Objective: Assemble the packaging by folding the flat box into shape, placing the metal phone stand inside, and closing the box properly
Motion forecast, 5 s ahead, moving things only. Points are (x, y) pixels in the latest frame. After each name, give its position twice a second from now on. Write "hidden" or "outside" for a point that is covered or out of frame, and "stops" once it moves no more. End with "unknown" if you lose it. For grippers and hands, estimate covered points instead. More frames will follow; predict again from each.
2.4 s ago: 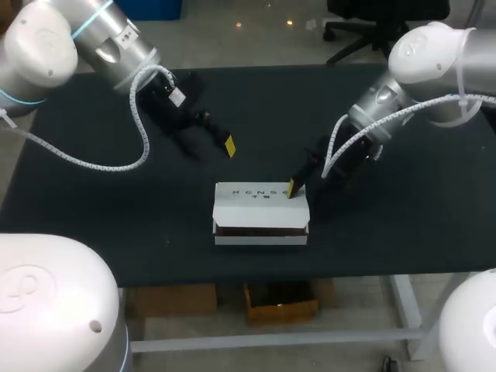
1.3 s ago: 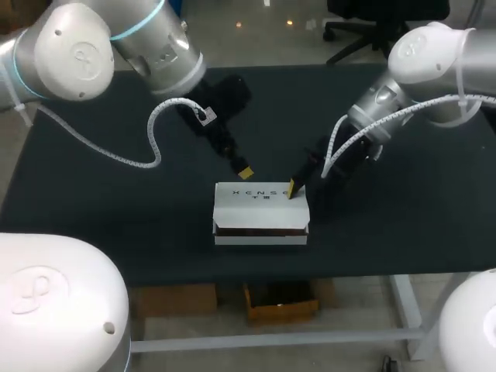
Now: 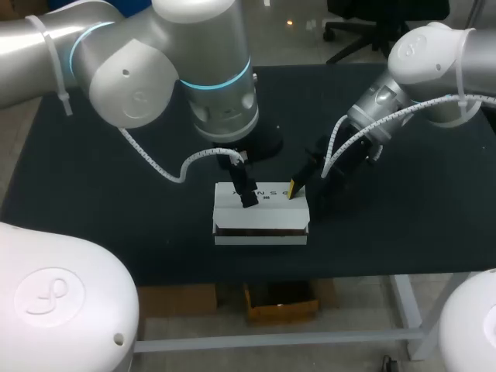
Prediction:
robot's left gripper: (244, 182) (244, 180) (247, 194) (244, 200) (242, 204) (242, 206) (241, 207) (242, 207) (241, 208) (243, 207) (245, 207)

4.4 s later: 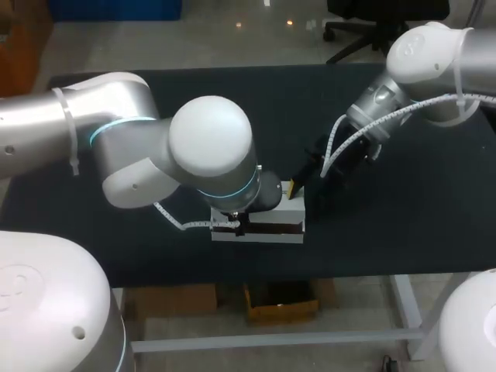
robot's left gripper: (242, 207) (245, 207) (244, 210) (246, 213) (246, 215) (246, 218) stops
robot's right gripper: (301, 201) (301, 201) (303, 199) (304, 199) (309, 195) (312, 191) (307, 192) (300, 202) (299, 206) (300, 208) (303, 212)

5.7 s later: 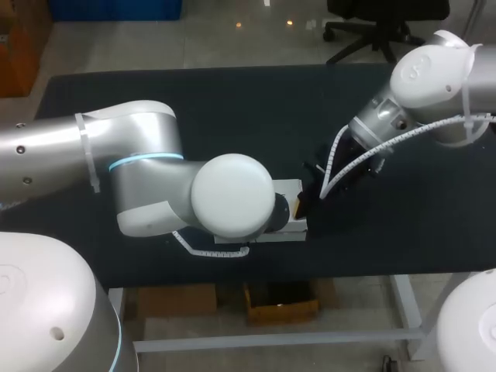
robot's left gripper: (246, 219) (241, 211) (227, 208) (225, 214) (224, 218) (224, 224) (225, 221) (224, 222) (225, 221) (226, 213) (229, 218)
robot's right gripper: (301, 214) (302, 214) (302, 214) (302, 214) (302, 216) (302, 221) (302, 218) (304, 218) (303, 219) (313, 185) (345, 147)

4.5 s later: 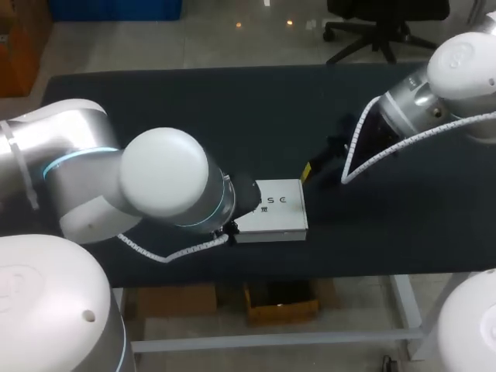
white cardboard box: (260, 211) (260, 211) (260, 211) (260, 211) (260, 211) (260, 211) (260, 211) (260, 211) (259, 210) (257, 204) (255, 190)
robot's left gripper: (226, 213) (229, 218) (237, 231) (238, 230) (246, 248) (264, 258) (270, 258) (269, 256) (264, 246) (256, 234) (254, 216)
robot's right gripper: (313, 185) (345, 147) (359, 138) (361, 135) (369, 118) (370, 108) (368, 104) (369, 105) (375, 100) stops

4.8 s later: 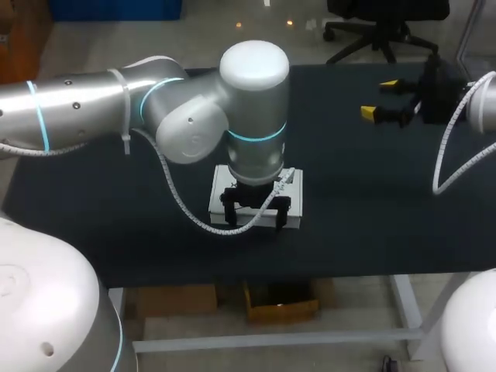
white cardboard box: (256, 196) (254, 181) (251, 164) (249, 146) (246, 130) (243, 115) (240, 103) (239, 100) stops
robot's left gripper: (255, 223) (254, 206) (252, 188) (250, 168) (247, 152) (243, 135) (240, 120) (238, 114) (230, 124) (209, 139) (203, 131)

